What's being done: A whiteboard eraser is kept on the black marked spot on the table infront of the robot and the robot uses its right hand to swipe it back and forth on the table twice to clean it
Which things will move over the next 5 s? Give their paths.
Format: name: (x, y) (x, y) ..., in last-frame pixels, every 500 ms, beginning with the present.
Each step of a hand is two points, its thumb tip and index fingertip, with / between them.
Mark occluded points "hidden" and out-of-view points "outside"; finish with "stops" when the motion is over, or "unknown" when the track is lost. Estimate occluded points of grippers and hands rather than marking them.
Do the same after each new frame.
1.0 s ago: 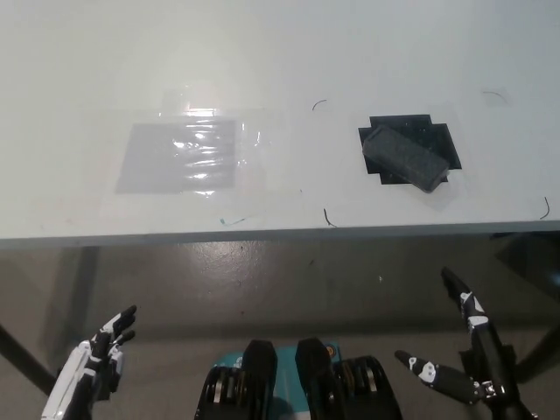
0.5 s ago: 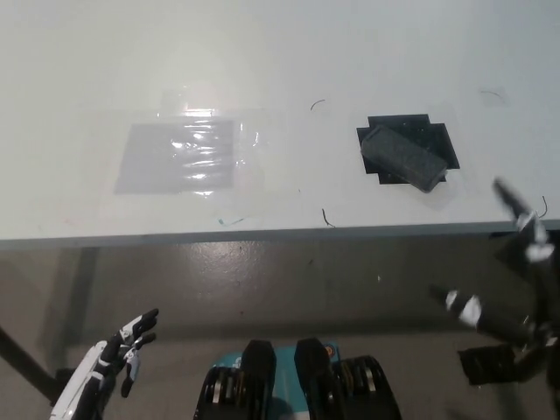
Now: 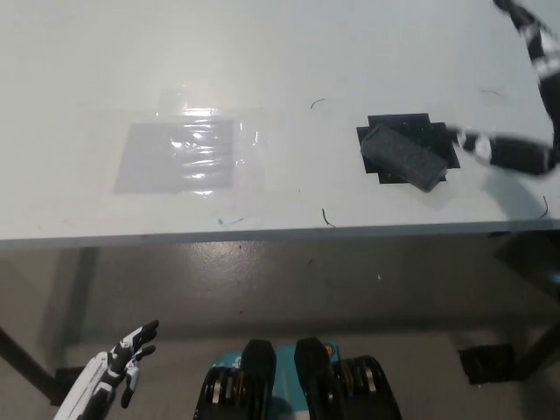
dark grey whiteboard eraser: (406, 157) (406, 157) (406, 157) (406, 157) (406, 157) (406, 157) (407, 153) (400, 135) (350, 148) (289, 171) (310, 169)
left robot hand: (124, 406)/(157, 322) (123, 416)/(157, 333) (131, 407)/(156, 344) (147, 382)/(156, 347) (156, 386)/(158, 349) (156, 387)/(158, 350) (160, 387)/(160, 348) (166, 388)/(162, 347) (167, 403)/(163, 367) (165, 418)/(162, 407) (165, 418)/(162, 410)
right robot hand: (448, 132)/(496, 0) (389, 60)/(418, 0) (388, 117)/(392, 36) (386, 136)/(388, 71) (384, 154)/(386, 91) (398, 184)/(412, 120) (398, 169)/(418, 116) (386, 155)/(411, 110) (336, 169)/(362, 116) (276, 190)/(297, 124) (297, 187)/(317, 121)

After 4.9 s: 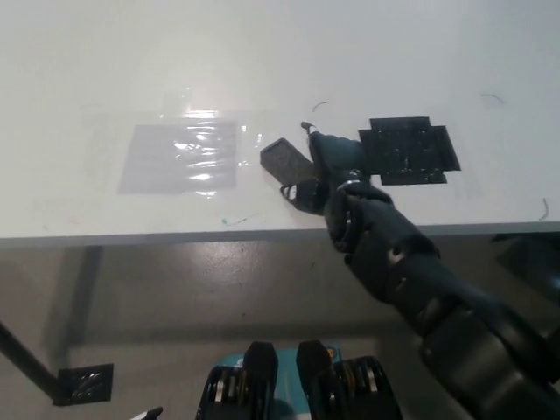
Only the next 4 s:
dark grey whiteboard eraser: (297, 172) (388, 158) (535, 150) (511, 146) (450, 144) (381, 145) (379, 144) (383, 142) (387, 142)
right robot hand: (283, 190)/(303, 124) (376, 176)/(401, 115) (522, 167)/(553, 126) (498, 160)/(526, 124) (439, 156)/(468, 120) (374, 157)/(405, 115) (374, 152)/(407, 108) (359, 99)/(402, 51) (374, 94)/(424, 36)

